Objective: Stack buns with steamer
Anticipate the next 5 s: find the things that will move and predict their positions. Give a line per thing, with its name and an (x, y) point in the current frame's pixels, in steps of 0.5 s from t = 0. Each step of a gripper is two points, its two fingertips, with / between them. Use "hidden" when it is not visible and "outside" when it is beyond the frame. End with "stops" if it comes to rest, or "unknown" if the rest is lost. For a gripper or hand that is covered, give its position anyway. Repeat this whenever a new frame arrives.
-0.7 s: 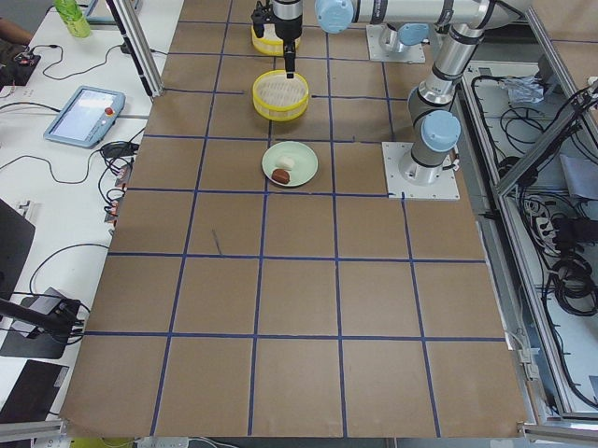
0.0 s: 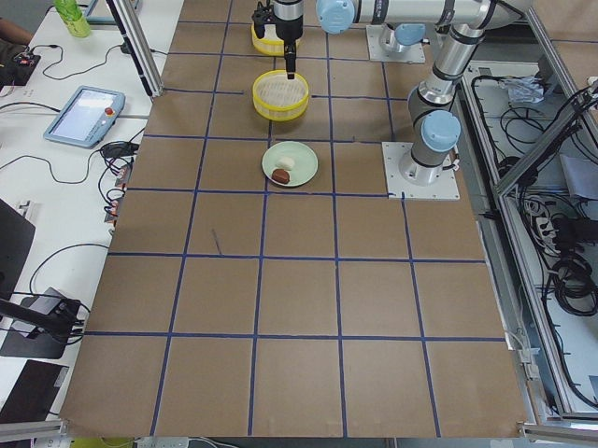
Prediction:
white bun: (285, 162) (285, 162) (285, 162) (282, 149) (279, 131) (277, 111) (277, 84) (274, 89) (272, 97) (272, 97) hidden
yellow steamer tier: (276, 35) (276, 35) (276, 35) (276, 35) (276, 35) (276, 35) (276, 35) (274, 28) (272, 27) (268, 48) (273, 58)
robot's left gripper: (291, 79)/(290, 60) (287, 105)/(287, 86) (287, 150)/(287, 133) (287, 166)/(289, 152) (285, 158)/(286, 154) (280, 107)/(280, 106) (279, 79)/(279, 78) (277, 87)/(276, 75) (271, 94)/(272, 78) (260, 129)/(264, 113) (270, 162)/(276, 144)
robot's right gripper: outside outside outside (276, 18)/(276, 9) (276, 22)/(276, 17) (276, 23)/(276, 20) (275, 20)/(275, 19) (275, 11)/(275, 10) (272, 14)/(272, 13) (274, 35)/(275, 34) (282, 55)/(283, 54)

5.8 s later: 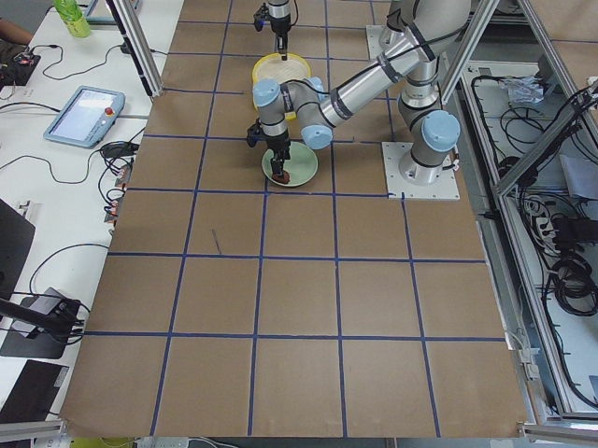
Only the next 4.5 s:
brown bun: (280, 175) (276, 172) (268, 155) (267, 127) (267, 96) (268, 74) (272, 79) (276, 84) stops
robot's left gripper: (284, 181)/(289, 164) (281, 176)/(283, 170) (272, 160)/(272, 157) (268, 120)/(268, 118) (267, 82)/(267, 80) (276, 70)/(276, 69) (278, 68)/(277, 64) (279, 73)/(276, 56) (252, 88)/(257, 71) (259, 89)/(266, 74)
robot's right gripper: (286, 63)/(286, 62) (286, 64)/(286, 63) (285, 64)/(285, 63) (285, 65)/(286, 63) (282, 63)/(284, 51) (281, 23)/(285, 10) outside outside stops

